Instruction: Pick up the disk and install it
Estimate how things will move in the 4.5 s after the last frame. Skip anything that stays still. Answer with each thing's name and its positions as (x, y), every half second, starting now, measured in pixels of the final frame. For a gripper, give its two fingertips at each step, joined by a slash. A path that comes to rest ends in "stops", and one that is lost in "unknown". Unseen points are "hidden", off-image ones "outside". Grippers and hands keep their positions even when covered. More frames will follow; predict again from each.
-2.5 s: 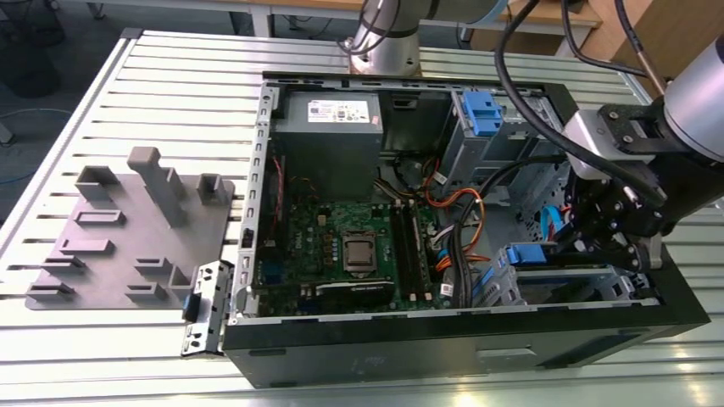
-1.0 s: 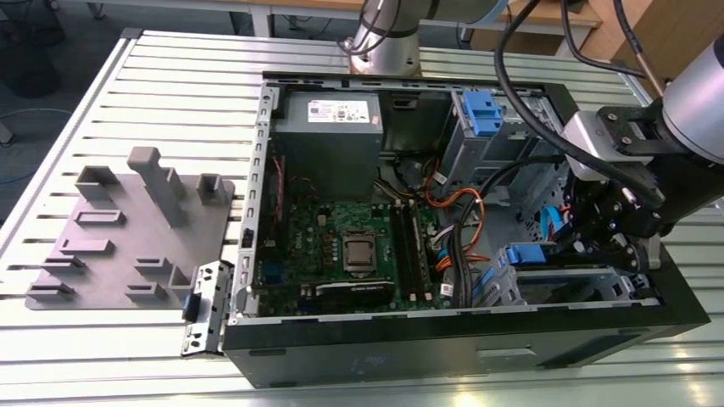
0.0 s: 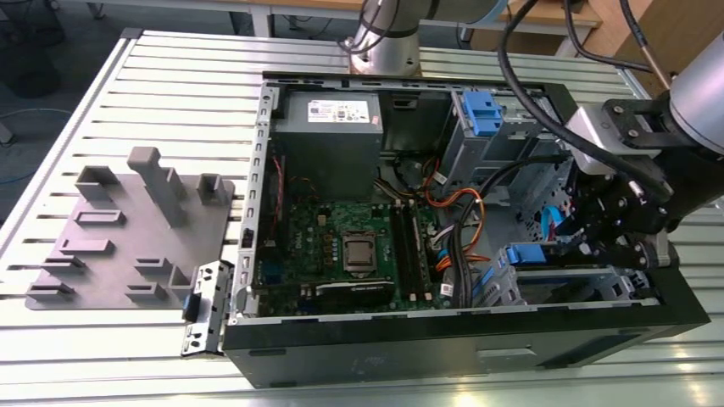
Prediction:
black robot gripper: (554, 232)/(563, 257) (560, 229)/(571, 257) (565, 227)/(578, 257) (570, 224)/(586, 257) (572, 224)/(588, 257) (573, 223)/(589, 256) (575, 221)/(591, 253) stops

